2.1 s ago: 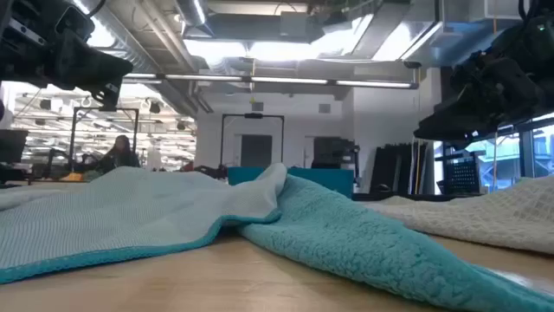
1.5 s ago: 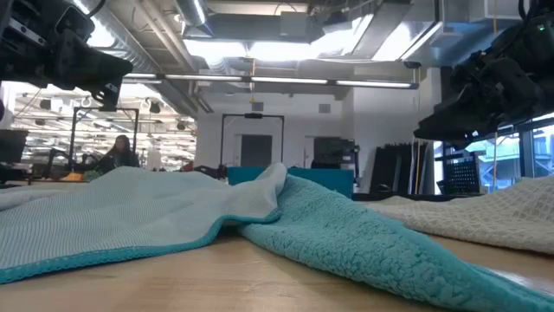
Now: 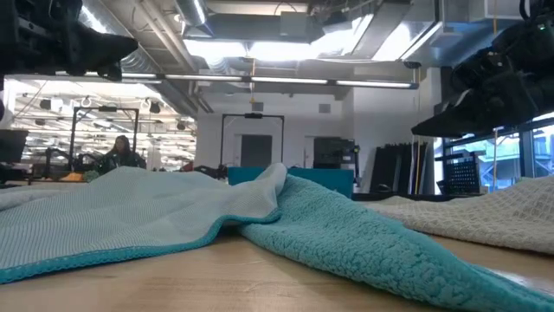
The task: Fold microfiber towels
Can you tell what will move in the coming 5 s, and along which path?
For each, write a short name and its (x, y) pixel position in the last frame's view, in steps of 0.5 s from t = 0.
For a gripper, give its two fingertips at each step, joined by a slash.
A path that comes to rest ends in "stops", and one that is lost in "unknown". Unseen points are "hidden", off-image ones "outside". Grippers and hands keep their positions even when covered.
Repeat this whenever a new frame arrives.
robot's left gripper: (135, 45)/(135, 45) (134, 57)/(134, 57) (135, 52)/(135, 52) outside (144, 17)/(144, 17) (186, 28)/(186, 23) (241, 3)/outside (235, 39)/(233, 36) (231, 35)/(229, 32) (223, 34)/(221, 30) (207, 35)/(205, 31)
robot's right gripper: (417, 129)/(412, 132) (417, 127)/(411, 129) (412, 109)/(407, 115) (408, 59)/(404, 71) (405, 53)/(402, 64) (358, 80)/(359, 87) (332, 137)/(333, 141) (322, 143)/(318, 152) (320, 181)/(315, 184) (228, 158)/(226, 155) (204, 181)/(200, 180)

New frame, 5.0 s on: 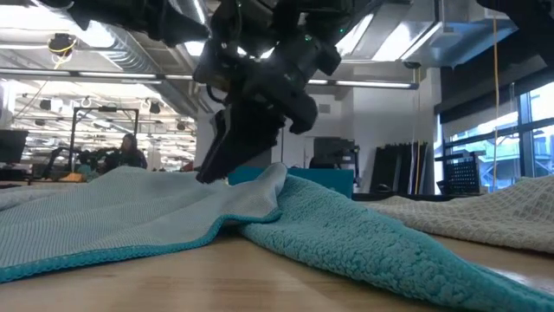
pale striped towel with teal edging: (130, 217) (130, 217) (137, 208) (159, 180) (230, 142) (306, 120) (385, 121) (428, 144) (455, 187) stops
teal fluffy towel: (359, 243) (359, 243) (331, 235) (272, 221) (232, 208) (227, 208) (227, 209) (227, 209) (227, 209) (227, 209) (210, 212)
robot's left gripper: (207, 35)/(205, 31) (205, 38)/(203, 34) (205, 40)/(202, 37) (203, 45)/(201, 41) stops
robot's right gripper: (204, 181)/(200, 180) (189, 179)/(189, 168) (182, 170)/(182, 167) (215, 107)/(216, 107) (254, 52)/(254, 52) (319, 48)/(319, 48) (388, 38)/(388, 38) (416, 72)/(417, 71) (401, 85)/(407, 77) (302, 142)/(302, 140) (317, 200)/(309, 188)

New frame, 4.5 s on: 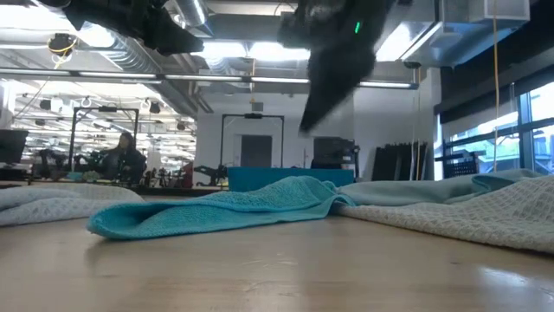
teal fluffy towel: (227, 209) (210, 212) (193, 216) (188, 218) (191, 219) (197, 221) (208, 225) stops
robot's right gripper: (302, 142)/(302, 140) (317, 200)/(309, 188) (308, 218)/(299, 207) (307, 204)/(296, 197) (339, 221)/(329, 209) (385, 240)/(366, 230) (433, 240)/(403, 241) (334, 179)/(322, 170) (364, 247)/(342, 224) (358, 244)/(339, 222) (366, 237)/(349, 220)

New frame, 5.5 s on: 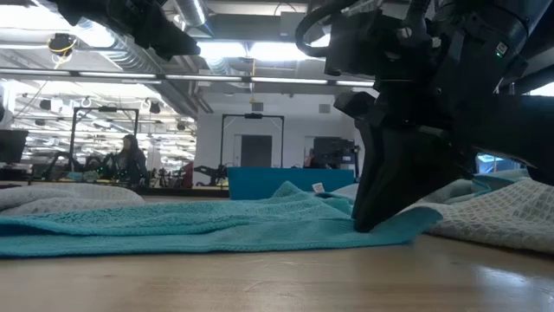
teal fluffy towel: (209, 225) (211, 225) (212, 226) (213, 227) (213, 227) (213, 227) (213, 227) (209, 225) (200, 221) (190, 217) (185, 217)
robot's left gripper: (199, 51)/(195, 45) (199, 50)/(195, 45) (199, 50)/(195, 45) (199, 50)/(195, 45) (199, 50)/(195, 45) (199, 50)/(195, 45) (199, 50)/(195, 45) (199, 50)/(195, 45) (183, 25)/(178, 19) (174, 20)/(169, 14) (174, 20)/(169, 14)
robot's right gripper: (359, 228)/(359, 227) (349, 209)/(346, 206) (352, 214)/(344, 208) (351, 213)/(344, 208) (366, 217)/(355, 209) (384, 230)/(373, 222) (370, 229)/(360, 221) (339, 210)/(339, 209) (236, 139)/(236, 139) (203, 123)/(203, 123) (187, 136)/(188, 134)

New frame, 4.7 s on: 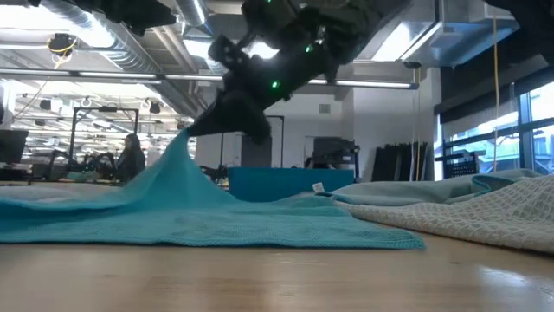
white waffle towel: (50, 203) (50, 203) (50, 203) (50, 203) (50, 203) (50, 203) (50, 203) (50, 203) (49, 201) (42, 194) (42, 159)
robot's left gripper: (174, 20)/(169, 14) (174, 20)/(169, 14) (174, 20)/(169, 14) (185, 30)/(178, 21) (164, 87)/(159, 77) (52, 162)/(46, 155) (60, 160)/(42, 158) (108, 167)/(83, 170) (91, 201)/(59, 201) (23, 175)/(22, 175) (35, 106)/(35, 106)
robot's right gripper: (190, 136)/(190, 135) (185, 137)/(188, 133) (185, 137)/(195, 127) (262, 167)/(263, 163) (342, 200)/(337, 183) (354, 197)/(352, 179) (354, 190)/(353, 173) (353, 190)/(353, 173) (354, 191)/(353, 173) (362, 191)/(361, 173) (369, 187)/(369, 170)

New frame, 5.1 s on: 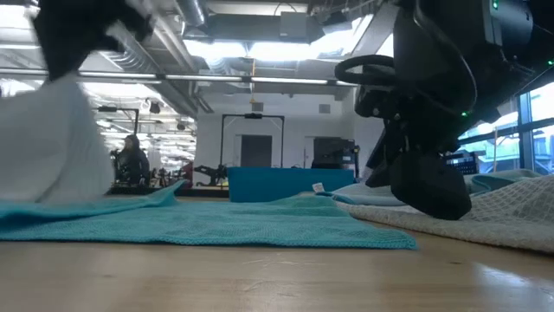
teal fluffy towel: (185, 221) (199, 219) stops
white waffle towel: (43, 152) (100, 108) (274, 50) (341, 74) (395, 65) (394, 64) (393, 63) (396, 79) (400, 92) (397, 112) (421, 151)
robot's left gripper: (58, 83)/(58, 83) outside outside outside outside outside outside outside outside outside (379, 11)/(381, 10)
robot's right gripper: (370, 184)/(371, 166) (374, 160)/(378, 143) (385, 58)/(394, 50) (404, 24)/(412, 21) (420, 14)/(425, 14) (421, 17)/(426, 17) (424, 23)/(429, 23) (421, 29)/(427, 29) outside (367, 30)/(383, 30) (410, 94)/(426, 84)

